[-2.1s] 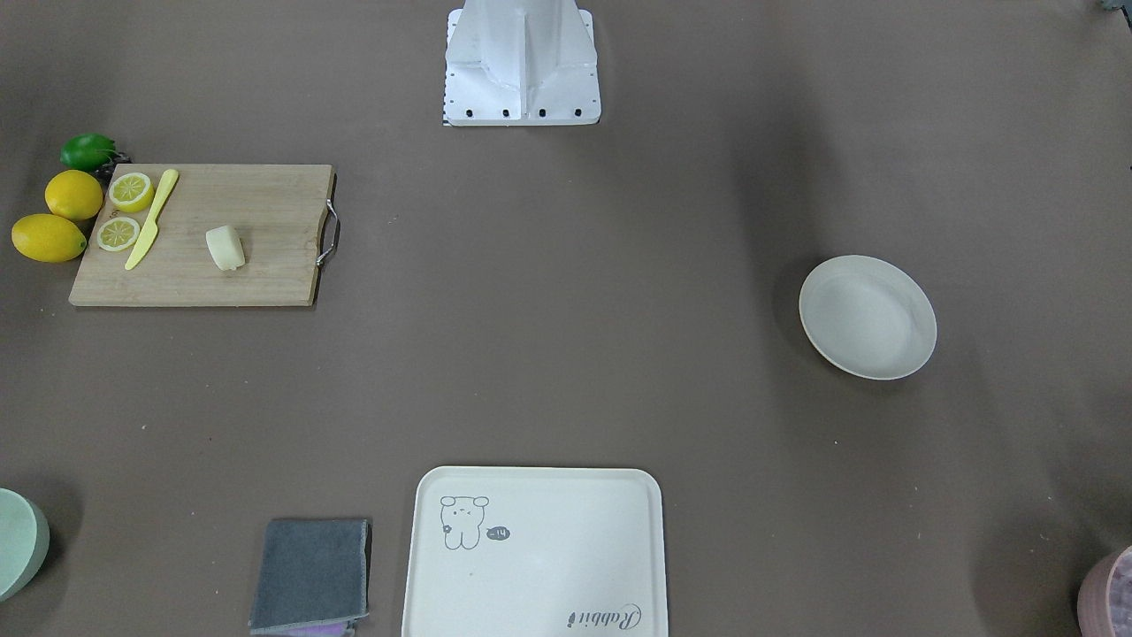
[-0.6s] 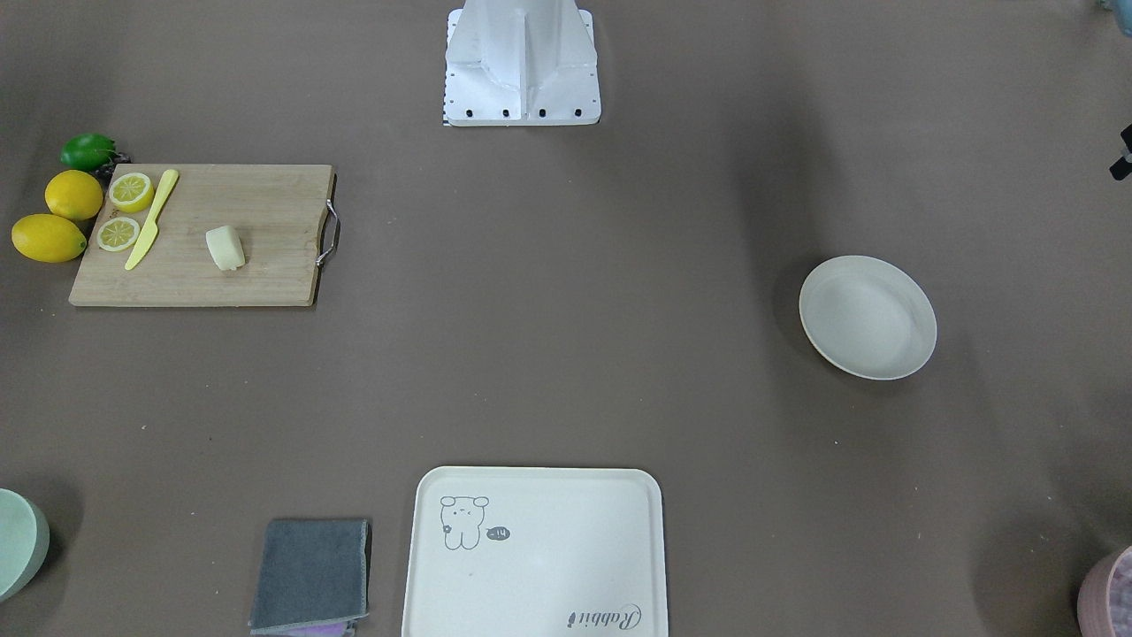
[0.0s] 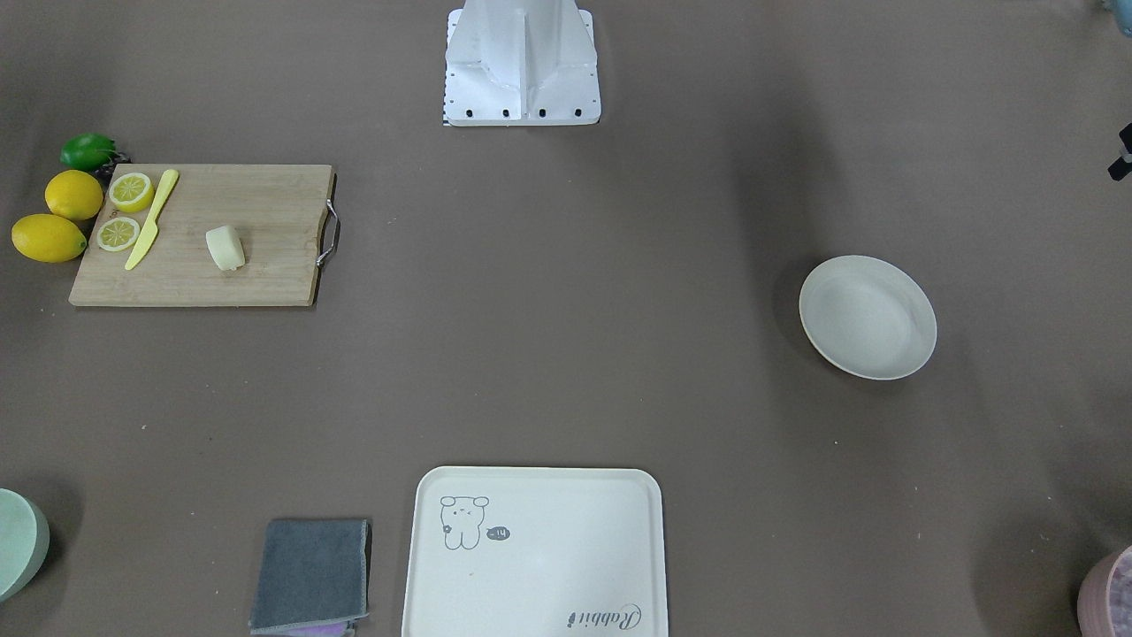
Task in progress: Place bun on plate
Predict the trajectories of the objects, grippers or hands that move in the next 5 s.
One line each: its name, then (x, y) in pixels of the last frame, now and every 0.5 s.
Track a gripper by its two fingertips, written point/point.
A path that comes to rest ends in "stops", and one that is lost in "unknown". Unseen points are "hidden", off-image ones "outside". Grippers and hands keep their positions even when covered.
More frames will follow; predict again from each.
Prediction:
round white plate: (867, 317) (867, 317) (867, 317) (867, 317) (867, 317) (867, 317) (867, 317) (867, 317) (867, 317) (846, 310) (793, 293)
robot's left gripper: outside/(1115, 177) outside/(1115, 176) outside/(1114, 176) outside/(1113, 175) outside/(1106, 174) (1116, 205)/(1055, 187) (1079, 226)/(1020, 209) (1042, 269)/(985, 254) (992, 295)/(937, 283) (959, 313)/(912, 302) (926, 311)/(914, 308)
robot's right gripper: outside outside outside outside outside outside outside outside outside (21, 220)/outside (29, 221)/outside

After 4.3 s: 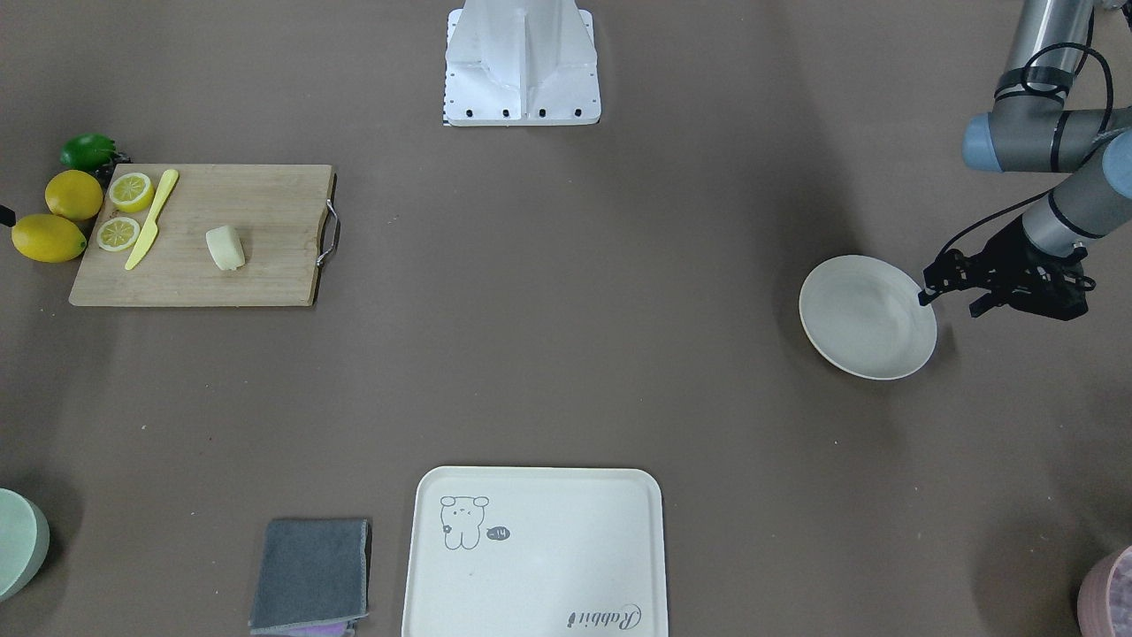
round white plate: (867, 317) (813, 299) (760, 282) (707, 265) (623, 261) (537, 259) (511, 257) stops
small pale bun: (225, 248) (225, 248) (225, 248) (225, 248) (225, 248) (225, 248) (225, 248) (225, 248) (263, 245) (339, 239) (416, 233)
robot's left gripper: (971, 311)/(921, 299) (936, 312)/(912, 307) (901, 299)/(898, 299) (782, 270)/(779, 269) (615, 251)/(612, 250) (582, 256)/(579, 256) (575, 257)/(572, 257) (575, 255)/(572, 255) (594, 258)/(556, 252) (630, 249)/(577, 238) (769, 256)/(715, 244)
robot's right gripper: (10, 219)/outside (28, 221)/outside (31, 224)/outside (95, 232)/(30, 255) (209, 225)/(148, 244) (248, 232)/(190, 248) (254, 233)/(200, 248) (250, 237)/(204, 250) (239, 245)/(220, 250) (273, 254)/(257, 258) (408, 239)/(390, 243)

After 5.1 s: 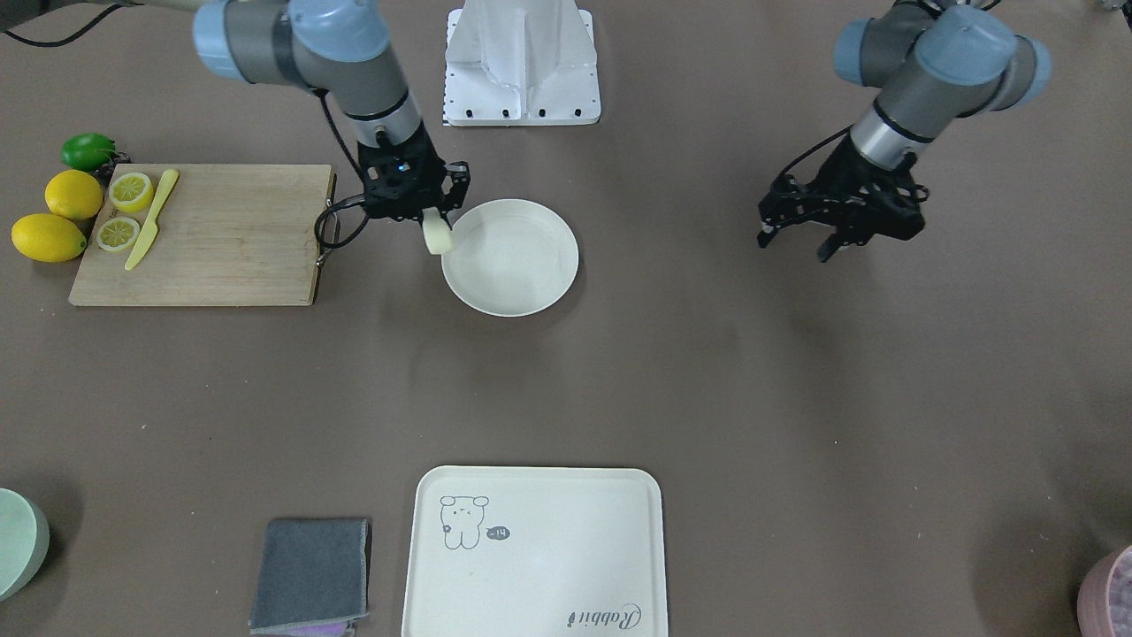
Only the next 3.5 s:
small pale bun: (437, 232) (461, 239) (485, 247) (504, 253) stops
robot's left gripper: (816, 258)/(761, 245) (893, 256)/(838, 241) (896, 257)/(840, 242) (895, 258)/(839, 243) (894, 258)/(839, 243) (972, 268)/(911, 254) outside/(1106, 218) outside
robot's right gripper: (445, 232)/(427, 236) (517, 243)/(498, 246) (515, 251)/(495, 254) (514, 251)/(488, 255) (519, 246)/(472, 252) (374, 260)/(306, 269) (53, 292)/outside outside

